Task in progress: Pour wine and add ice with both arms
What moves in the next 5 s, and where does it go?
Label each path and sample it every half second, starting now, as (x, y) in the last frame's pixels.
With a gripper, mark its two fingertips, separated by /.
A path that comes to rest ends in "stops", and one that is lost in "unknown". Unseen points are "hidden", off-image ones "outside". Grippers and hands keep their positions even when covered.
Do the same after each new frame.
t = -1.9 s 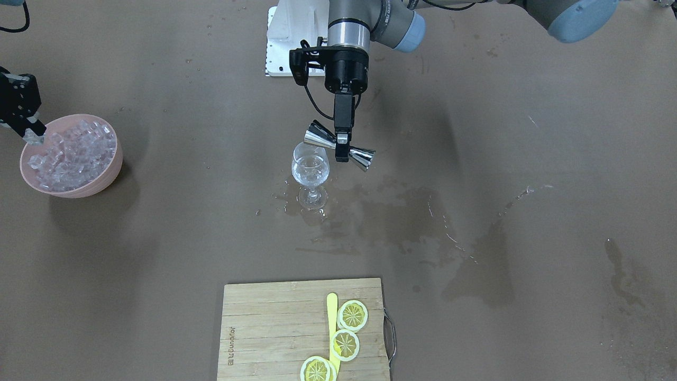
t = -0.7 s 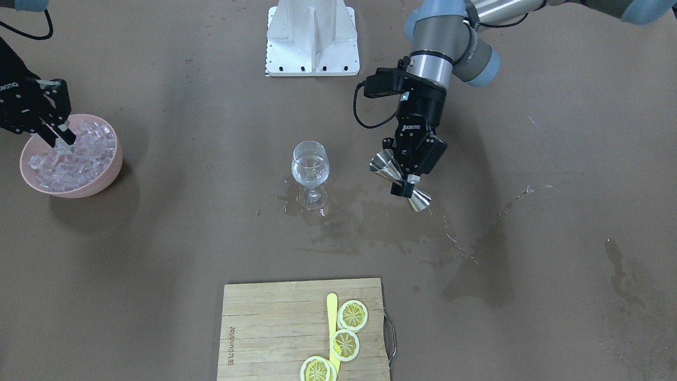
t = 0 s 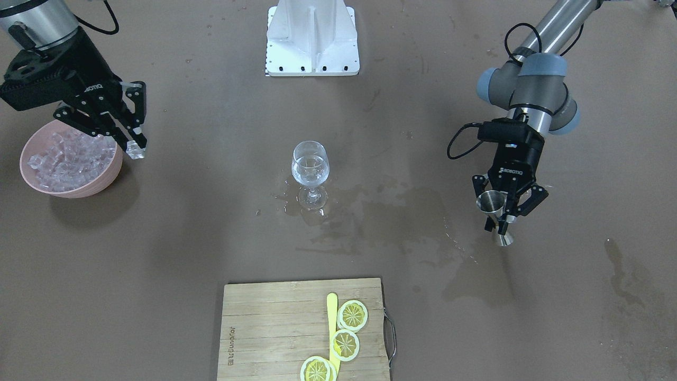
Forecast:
steel jigger: (497, 216) (548, 201) (577, 192) (588, 187) (598, 182) (601, 184) (599, 187) (598, 188) (593, 190) (588, 190) (585, 190)
clear ice cube: (135, 150) (197, 144) (239, 140) (265, 136) (290, 133) (302, 139) (306, 148) (310, 157) (310, 165) stops
robot's left gripper: (498, 235)/(488, 232) (551, 225)/(540, 221) (588, 202)/(577, 198) (597, 194)/(587, 191) (599, 193)/(589, 190) (597, 199)/(588, 195) (596, 201)/(587, 197) (593, 203)/(584, 199) (588, 203)/(580, 200) (583, 204)/(574, 201) (580, 204)/(572, 201)
robot's right gripper: (144, 147)/(131, 150) (210, 141)/(198, 144) (262, 135)/(251, 139) (296, 126)/(286, 131) (303, 125)/(293, 129) (307, 137)/(297, 142) (311, 145)/(301, 149) (316, 147)/(303, 153) (321, 144)/(298, 154) (278, 150)/(250, 161) (166, 158)/(130, 172)

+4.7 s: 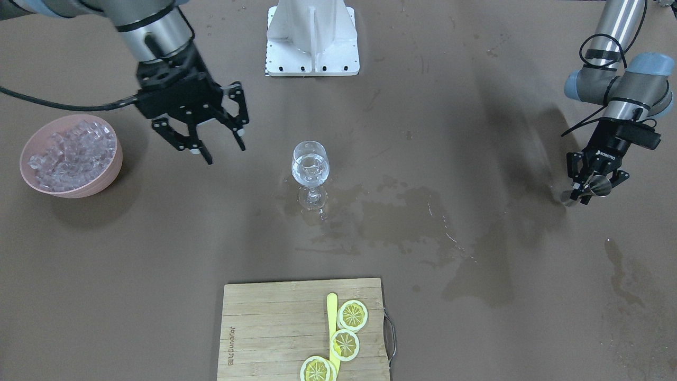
robot's left gripper: (582, 204)/(573, 201) (580, 204)/(571, 201) (579, 205)/(570, 201) (582, 206)/(566, 200) (592, 206)/(558, 193) (594, 190)/(560, 175) (617, 168)/(585, 153) (661, 162)/(630, 149) outside outside outside
robot's right gripper: (243, 150)/(213, 162) (123, 170)/(84, 183) (7, 199)/outside outside outside outside outside outside outside outside outside

